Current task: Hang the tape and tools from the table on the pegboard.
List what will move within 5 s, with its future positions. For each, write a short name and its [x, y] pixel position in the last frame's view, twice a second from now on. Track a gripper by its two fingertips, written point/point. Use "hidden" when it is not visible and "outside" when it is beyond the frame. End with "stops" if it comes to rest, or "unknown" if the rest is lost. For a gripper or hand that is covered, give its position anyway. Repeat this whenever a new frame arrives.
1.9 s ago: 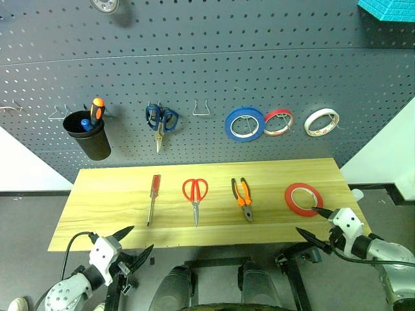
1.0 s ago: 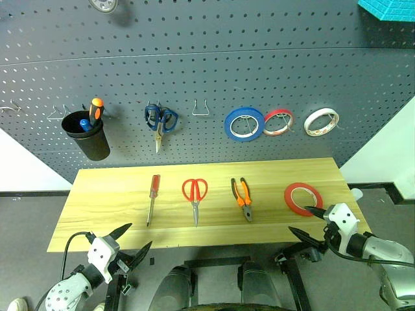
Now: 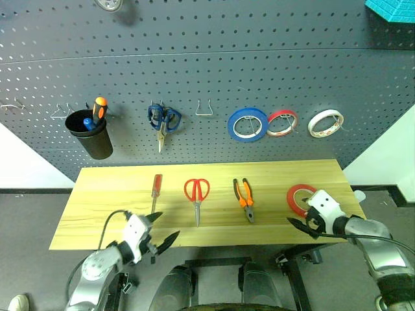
red tape roll: [306, 201] [305, 200] [300, 197] [298, 196] [296, 184] [284, 154] [273, 133] [265, 128] [261, 125] [257, 125] [250, 124]
orange and black pliers: [245, 200] [244, 200] [241, 198] [240, 199] [240, 198] [238, 198] [237, 197] [235, 197] [233, 197] [229, 197] [224, 196]
red-handled scissors: [197, 198] [196, 198] [193, 199] [193, 199] [193, 199] [191, 199] [190, 200] [188, 200] [185, 200] [182, 201] [178, 201]
red-handled screwdriver: [155, 197] [154, 197] [150, 200] [150, 200] [150, 201] hidden hidden [145, 205] [142, 206] [138, 207] [134, 209]
left gripper: [163, 213]/[180, 231] [207, 193]/[222, 206] [220, 198]/[231, 221] [219, 194]/[232, 217] [211, 164]/[230, 186] [203, 145]/[222, 166] [198, 137]/[217, 158] [192, 150]/[209, 170] [179, 171]/[193, 190] [169, 184]/[180, 203] [167, 186]/[178, 206]
right gripper: [302, 200]/[287, 218] [300, 200]/[290, 215] [294, 199]/[286, 213] [290, 201]/[286, 210] [286, 193]/[282, 201] [275, 166]/[273, 174] [265, 145]/[263, 156] [260, 164]/[255, 182] [236, 182]/[232, 200] [220, 182]/[218, 199] [219, 184]/[218, 198]

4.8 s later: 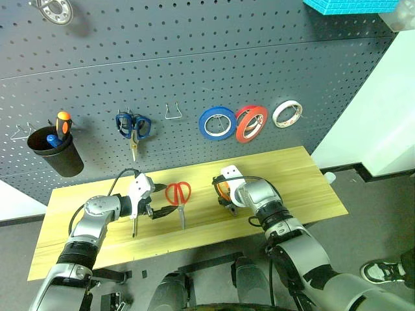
red tape roll: [252, 124] [247, 124] [243, 124] [243, 124] [246, 124] [244, 123] [244, 121] [250, 116] [256, 111] stops
orange and black pliers: [226, 196] [222, 196] [219, 195] [200, 176] [162, 94] [158, 71] [157, 67] [149, 66] [141, 65] [150, 73] [156, 82]
red-handled scissors: [180, 201] [177, 201] [174, 202] [174, 202] [176, 202] [174, 202] [173, 201] [175, 197] [177, 193] stops
red-handled screwdriver: [136, 209] [133, 210] [130, 212] [130, 212] [132, 210] [130, 211] [128, 210] [130, 205] [131, 200] stops
left gripper: [167, 186]/[178, 206] [166, 186]/[177, 207] [166, 187]/[177, 207] [139, 183]/[154, 200] [120, 163]/[142, 177] [116, 151]/[141, 164] [114, 149]/[141, 161] [110, 156]/[139, 168] [106, 163]/[136, 176] [109, 162]/[138, 174] [110, 161]/[140, 173]
right gripper: [219, 182]/[219, 198] [219, 188]/[217, 199] [219, 193]/[216, 199] [206, 180]/[200, 186] [176, 101]/[162, 115] [170, 79]/[154, 92] [168, 77]/[151, 86] [162, 76]/[143, 87] [157, 75]/[135, 87] [163, 72]/[137, 86] [167, 68]/[136, 86]

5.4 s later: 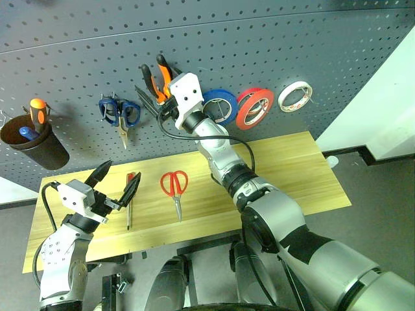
red tape roll: [255, 110] [257, 110] [267, 112] [265, 112] [266, 112] [265, 113] [264, 113] [267, 116] [267, 118] [266, 119] [262, 120]
orange and black pliers: [161, 89] [164, 85] [178, 84] [177, 84] [179, 84] [178, 84] [177, 85] [184, 87] [185, 90] [185, 91] [182, 93]
red-handled scissors: [176, 192] [177, 192] [183, 190] [182, 190] [183, 191] [183, 191] [167, 175] [129, 151] [117, 127] [122, 125] [131, 128]
red-handled screwdriver: [130, 199] [131, 199] [138, 194] [137, 194] [139, 194] [138, 195] [137, 196] [141, 195] [141, 196] [141, 197] [140, 199]
left gripper: [112, 160]/[141, 172] [110, 172]/[138, 183] [137, 188]/[162, 193] [169, 197]/[191, 200] [174, 195]/[191, 196] [178, 195]/[187, 196] [163, 180]/[169, 182] [126, 158]/[135, 161] [117, 135]/[128, 137] [122, 133]/[132, 136] [129, 138]/[143, 142]
right gripper: [171, 65]/[134, 86] [188, 84]/[163, 118] [224, 164]/[217, 197] [246, 180]/[246, 212] [251, 183]/[251, 215] [255, 185]/[254, 216] [252, 181]/[250, 213] [239, 168]/[236, 202] [230, 145]/[226, 181] [229, 129]/[222, 165] [228, 134]/[222, 170]

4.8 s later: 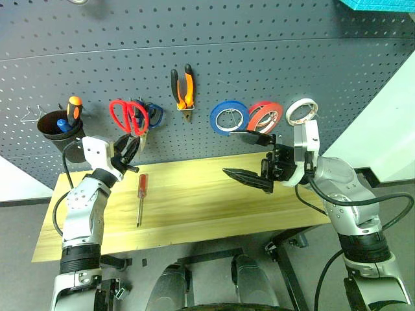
red tape roll: [265, 121] [258, 120] [258, 121] [259, 122] [257, 122] [255, 121] [262, 122] stops
orange and black pliers: [184, 93] [178, 94] [179, 95] [180, 96] [177, 96] [174, 96] [182, 96] stops
red-handled scissors: [132, 125] [130, 132] [130, 132] [131, 133] [130, 134] [128, 135] [135, 133] stops
red-handled screwdriver: [141, 198] [137, 201] [138, 201] [139, 201] [137, 201] [136, 200] [97, 169] [23, 94] [8, 84] [62, 120] [65, 119]
left gripper: [131, 133]/[140, 137] [126, 144]/[147, 149] [125, 172]/[147, 174] [128, 186]/[145, 187] [131, 188]/[143, 189] [132, 190]/[139, 190] [93, 163]/[102, 167] [6, 77]/[16, 77] [0, 71]/[6, 71] [27, 92]/[60, 97] [71, 146]/[100, 161]
right gripper: [228, 133]/[222, 169] [228, 135]/[221, 172] [226, 144]/[220, 181] [235, 161]/[231, 195] [246, 175]/[243, 207] [245, 174]/[243, 207] [234, 153]/[231, 189] [223, 136]/[219, 175] [224, 124]/[219, 163] [228, 128]/[222, 166] [251, 155]/[242, 187]

